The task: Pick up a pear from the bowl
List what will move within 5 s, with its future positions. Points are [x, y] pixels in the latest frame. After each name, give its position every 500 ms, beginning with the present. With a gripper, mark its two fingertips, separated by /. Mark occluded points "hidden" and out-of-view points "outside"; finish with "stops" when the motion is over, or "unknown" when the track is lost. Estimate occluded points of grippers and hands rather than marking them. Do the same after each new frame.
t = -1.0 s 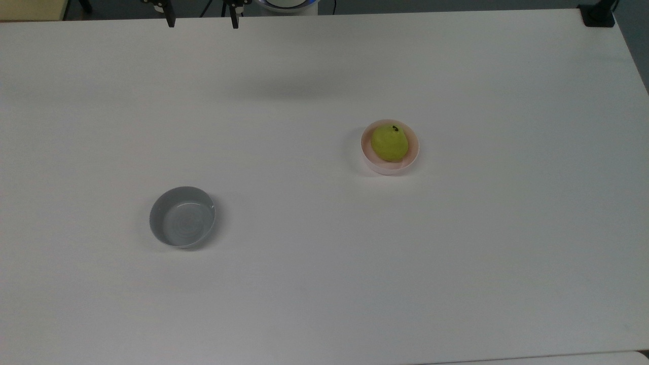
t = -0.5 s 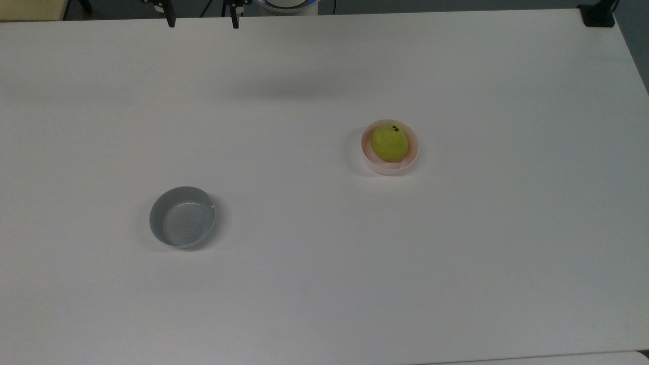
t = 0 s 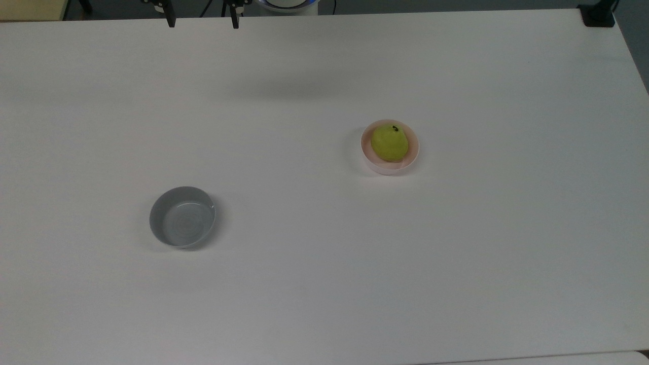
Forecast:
gripper: [177, 26]/[235, 28] [178, 30]/[236, 27] [206, 36]/[263, 26] [294, 55]/[349, 48] [349, 102]/[399, 96] [365, 124]/[409, 116] [372, 139]/[412, 131] [375, 146]/[411, 139] [380, 147]/[405, 142] [379, 147]/[405, 142] [376, 139]/[403, 134]

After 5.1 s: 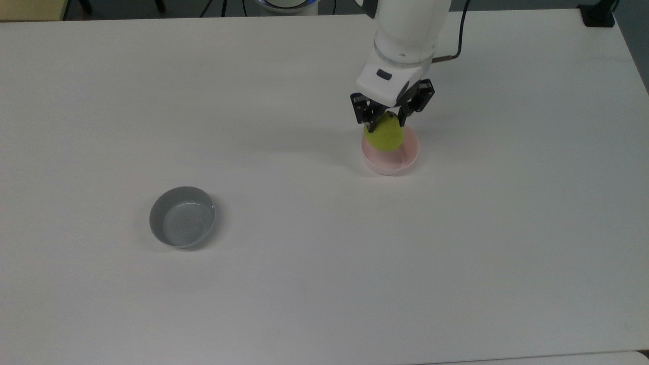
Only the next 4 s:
green pear: [384, 133] [339, 95] [266, 74] [215, 88] [194, 116] [190, 143] [191, 151] stops
gripper: [373, 135]/[401, 130] [336, 93]/[367, 88] [246, 70]/[280, 66] [189, 80]/[223, 78] [173, 115]/[204, 114] [171, 142]/[199, 143] [165, 149]/[204, 150] [154, 114]/[204, 113] [174, 16]/[231, 12]

